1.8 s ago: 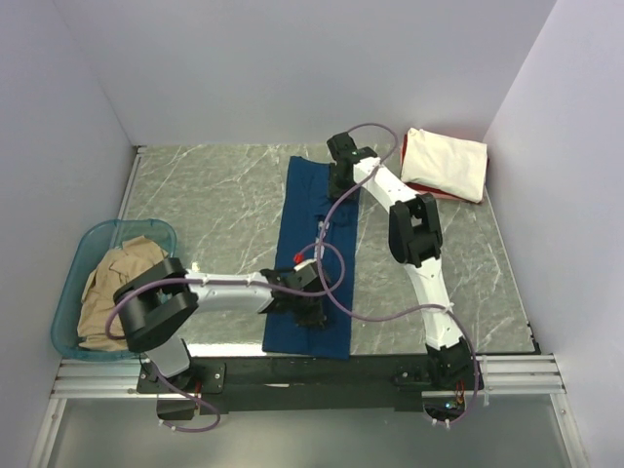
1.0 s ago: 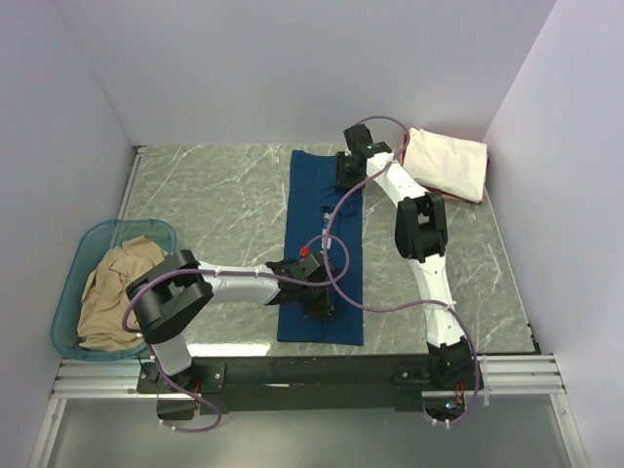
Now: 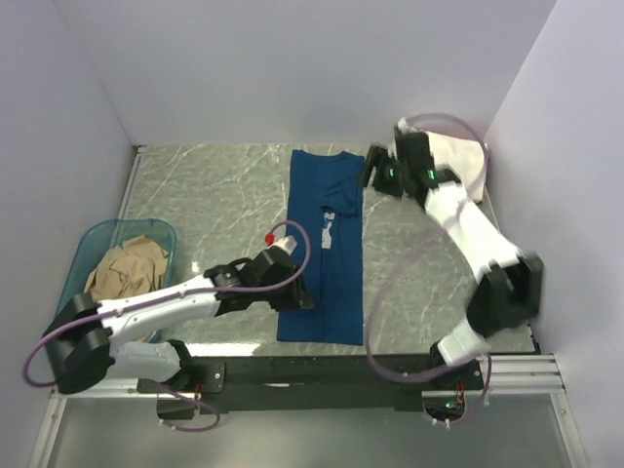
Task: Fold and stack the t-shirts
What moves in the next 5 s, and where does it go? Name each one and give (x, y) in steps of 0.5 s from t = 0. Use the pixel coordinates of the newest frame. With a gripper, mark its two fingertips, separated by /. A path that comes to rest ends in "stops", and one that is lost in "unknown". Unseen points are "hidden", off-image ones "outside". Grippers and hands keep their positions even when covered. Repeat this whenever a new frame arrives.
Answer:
dark blue t-shirt: (324, 250) (324, 250) (324, 250) (324, 250) (325, 253) (327, 252) (327, 236) (327, 224) (327, 220) stops
robot's left gripper: (305, 306)/(314, 304) (281, 320)/(291, 318) (276, 333)/(286, 331) (281, 336)/(285, 335) (286, 340)/(286, 340) (288, 344)/(288, 344) (295, 278)/(295, 278) (301, 237)/(301, 237) (300, 225)/(300, 225) (296, 221)/(296, 221) (284, 216)/(297, 209)
robot's right gripper: (353, 185)/(375, 191) (356, 303)/(368, 307) (354, 333)/(365, 337) (351, 336)/(359, 339) (358, 342)/(359, 342) (366, 347)/(366, 348) (353, 284)/(354, 284) (353, 238)/(353, 238) (355, 233)/(355, 233) (356, 227)/(356, 227) (355, 212)/(367, 220)

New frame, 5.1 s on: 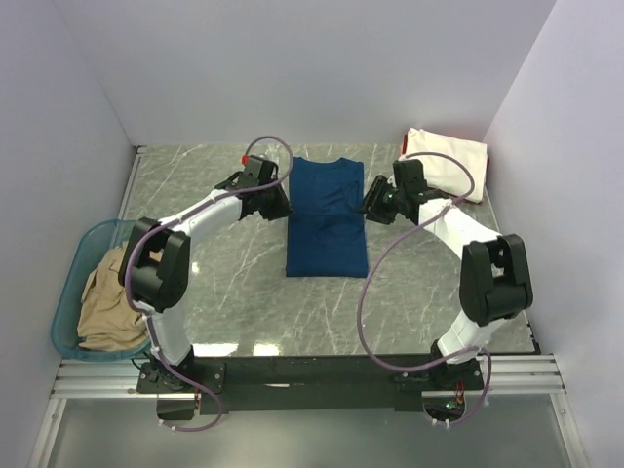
dark blue t-shirt: (327, 218) (327, 218) (327, 217) (327, 217) (327, 217) (327, 217) (327, 217) (327, 217) (327, 223) (324, 246) (320, 267)
robot's left gripper: (288, 214)/(295, 210) (316, 226)/(316, 226) (308, 220)/(308, 219) (306, 218)/(306, 217) (315, 248)/(315, 248) (302, 264)/(304, 263) (286, 268)/(298, 262) (288, 272)/(296, 268) (294, 270)/(294, 270) (291, 302)/(291, 302) (277, 332)/(281, 331)
robot's right gripper: (355, 211)/(366, 217) (339, 227)/(347, 231) (346, 220)/(353, 224) (352, 219)/(359, 224) (345, 249)/(353, 253) (359, 265)/(367, 269) (365, 265)/(377, 271) (363, 266)/(372, 271) (364, 270)/(364, 270) (370, 296)/(370, 296) (369, 319)/(377, 323)

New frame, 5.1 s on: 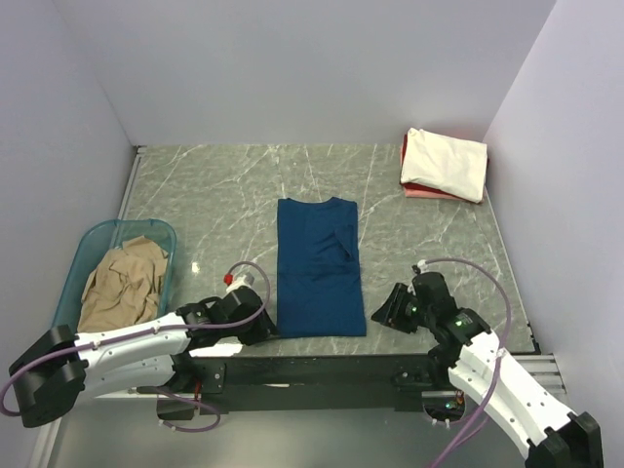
robot's left gripper: (274, 335)/(280, 332) (276, 302)/(283, 299) (314, 267)/(319, 266) (324, 264)/(327, 263) (323, 264)/(327, 263) (323, 264)/(326, 263) (310, 251)/(317, 249) (271, 288)/(282, 284) (274, 332)/(287, 328) (276, 336)/(289, 332) (281, 337)/(290, 333)
robot's right gripper: (372, 317)/(380, 321) (364, 266)/(366, 267) (350, 263)/(351, 264) (346, 264)/(347, 265) (349, 264)/(350, 264) (355, 263)/(355, 263) (357, 261)/(360, 262) (364, 294)/(371, 296) (365, 325)/(374, 330) (361, 328)/(370, 332) (358, 331)/(365, 334)

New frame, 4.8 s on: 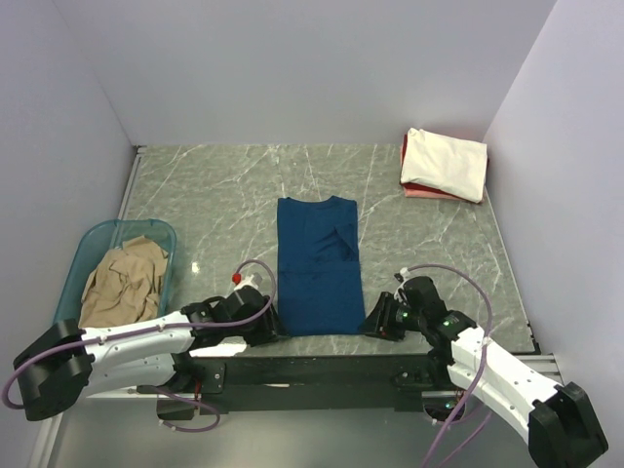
dark blue t-shirt: (320, 268) (320, 268) (320, 270) (319, 273) (317, 257) (318, 249) (316, 239) (313, 235) stops
robot's left gripper: (279, 337)/(289, 333) (284, 336)/(286, 334) (284, 334)/(284, 334) (285, 332)/(285, 332) (280, 286)/(280, 286) (277, 243)/(277, 243) (276, 213)/(276, 213) (267, 202)/(279, 195) (263, 198)/(275, 190) (267, 207)/(278, 201) (274, 203)/(277, 202)
robot's right gripper: (358, 331)/(366, 334) (361, 333)/(364, 334) (365, 333)/(365, 333) (370, 324)/(370, 324) (367, 285)/(367, 285) (363, 238)/(363, 238) (351, 200)/(351, 200) (347, 189)/(355, 194) (350, 185)/(360, 190) (342, 190)/(353, 194) (336, 194)/(344, 196)

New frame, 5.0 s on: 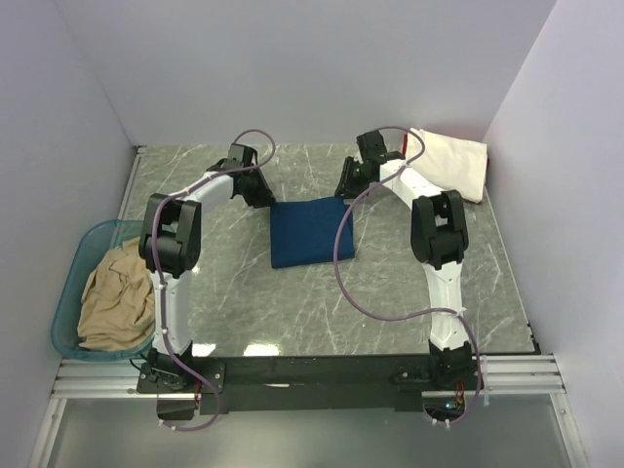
dark blue t-shirt: (311, 232) (312, 232) (315, 229) (318, 227) (319, 228) (321, 229) (325, 231) (327, 232) (324, 233) (335, 227) (358, 202)
robot's left gripper: (273, 203)/(277, 201) (278, 204)/(278, 204) (284, 196)/(284, 196) (294, 195)/(294, 195) (274, 191)/(291, 182) (330, 226)/(336, 225) (348, 250)/(351, 250) (350, 251)/(353, 251) (351, 251)/(354, 250) (302, 223)/(305, 222) (262, 251)/(264, 250)
robot's right gripper: (336, 194)/(344, 196) (341, 198)/(341, 198) (349, 193)/(349, 193) (366, 204)/(366, 204) (368, 204)/(380, 210) (366, 225)/(380, 234) (355, 228)/(368, 236) (354, 231)/(368, 239) (351, 231)/(352, 232) (364, 217)/(365, 217) (378, 179)/(378, 179)

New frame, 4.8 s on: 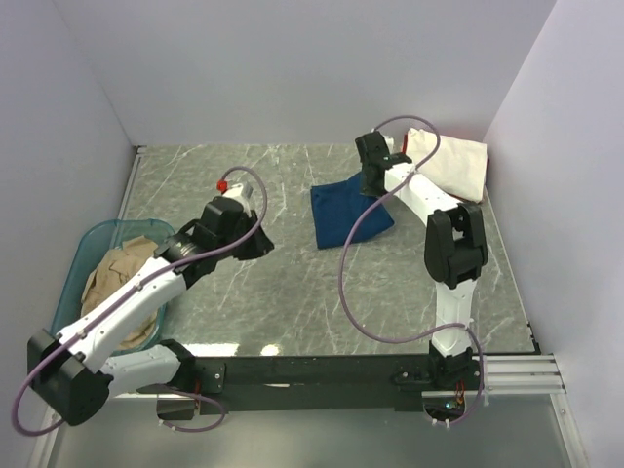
dark blue t-shirt: (350, 212) (374, 183) (401, 165) (413, 147) (420, 145) (427, 146) (431, 149) (434, 153) stops
robot's left gripper: (269, 245)/(272, 245) (255, 258)/(257, 258) (255, 263)/(257, 263) (255, 264)/(257, 264) (255, 264)/(257, 264) (256, 265)/(258, 265) (256, 266)/(258, 266) (257, 268)/(259, 268) (253, 265)/(257, 265) (245, 259)/(250, 259) (236, 254)/(241, 253)
robot's right gripper: (373, 193)/(373, 193) (392, 155)/(392, 155) (413, 136)/(413, 136) (423, 121)/(423, 121) (438, 117)/(438, 117) (450, 131)/(450, 131) (464, 136)/(464, 136) (458, 143)/(484, 148) (428, 144)/(456, 150) (371, 197)/(402, 202) (371, 234)/(400, 239)

